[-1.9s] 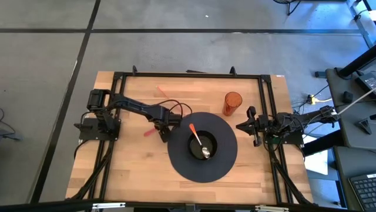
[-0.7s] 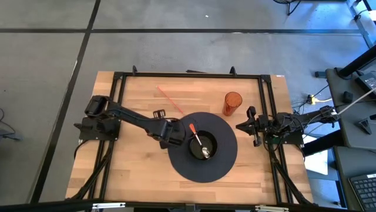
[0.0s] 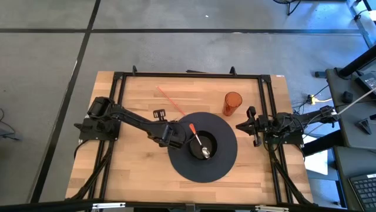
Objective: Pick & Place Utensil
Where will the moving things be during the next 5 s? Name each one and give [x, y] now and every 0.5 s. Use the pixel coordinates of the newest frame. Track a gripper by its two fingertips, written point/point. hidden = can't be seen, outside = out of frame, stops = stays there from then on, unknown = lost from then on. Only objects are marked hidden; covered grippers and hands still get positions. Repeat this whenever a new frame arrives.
pink-handled fork: hidden hidden hidden [176, 126] [194, 133] [195, 139] [195, 137] [197, 129] [182, 119] [167, 118] [182, 128]
robot's left gripper: [164, 123]/[164, 123] [161, 123]/[161, 123] [162, 122]/[162, 122] [179, 126]/[179, 126] [199, 138]/[199, 138] [198, 140]/[198, 140] [196, 140]/[196, 140] [201, 127]/[200, 127] [183, 117]/[183, 117] [164, 116]/[164, 116] [186, 131]/[186, 131]

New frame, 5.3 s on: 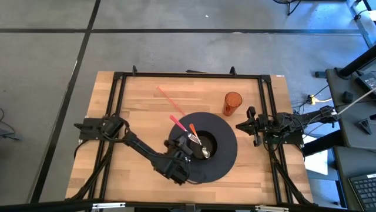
pink-handled fork: [185, 130] [187, 132] [189, 134] [190, 135] [190, 136] [194, 139] [197, 141] stops
robot's left gripper: [187, 132]/[187, 132] [189, 135]/[189, 135] [190, 136]/[189, 136] [191, 138]/[191, 138] [191, 138]/[191, 138] [193, 137]/[190, 136] [187, 136]/[185, 136] [150, 108]/[150, 109] [160, 118]/[160, 119] [141, 108]/[141, 108] [146, 109]/[146, 109]

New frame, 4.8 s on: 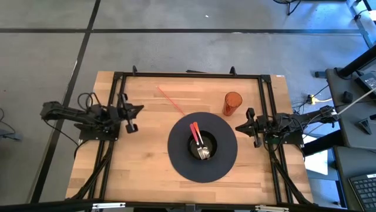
robot's right gripper: [236, 129]/[236, 128] [237, 125]/[237, 124] [239, 115]/[239, 114] [238, 115]/[238, 114] [238, 113]/[238, 112] [242, 108]/[242, 107] [235, 101]/[235, 100] [232, 102]/[233, 98] [237, 112]/[236, 102] [232, 112]/[232, 101] [229, 111]/[229, 101]

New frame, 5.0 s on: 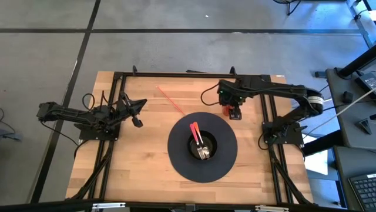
orange plastic cup: [231, 104] [232, 105] [234, 106] [236, 114] [241, 119] [245, 117] [242, 111] [242, 107] [239, 120] [231, 124] [229, 125]
robot's right gripper: [229, 111]/[229, 101] [229, 106]/[229, 105] [232, 106]/[232, 106] [246, 119]/[246, 118] [250, 124]/[250, 124] [258, 124]/[258, 123] [252, 117]/[252, 116] [247, 111]/[247, 111] [241, 124]/[241, 123] [233, 129]/[233, 129] [231, 130]/[231, 129]

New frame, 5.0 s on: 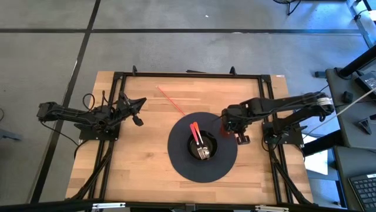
robot's left gripper: [146, 98]/[147, 99] [146, 98]/[147, 99] [146, 99]/[147, 99] [147, 99]/[147, 99] [147, 99]/[147, 99] [147, 99]/[147, 99] [146, 98]/[147, 99] [147, 94]/[147, 94] [165, 84]/[165, 84] [168, 98]/[168, 102] [169, 94]/[169, 99]
robot's right gripper: [231, 130]/[231, 129] [228, 131]/[227, 131] [229, 133]/[228, 129] [228, 117]/[227, 108] [244, 111]/[244, 107] [242, 118]/[242, 118] [239, 121]/[239, 121] stops

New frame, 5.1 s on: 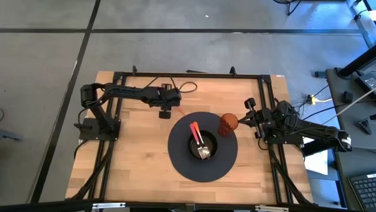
orange straw: [172, 101] [172, 101] [172, 100] hidden [169, 98] [175, 94] [164, 95] [151, 92] [152, 95] [156, 98] [198, 106]
robot's left gripper: [171, 98]/[170, 103] [174, 102]/[173, 109] [176, 102]/[174, 107] [175, 105]/[174, 107] [177, 101]/[177, 101] [185, 94]/[185, 94] [167, 93]/[167, 93] [151, 90]/[151, 90] [151, 91]/[151, 91] [155, 96]/[155, 96] [195, 107]/[195, 107]

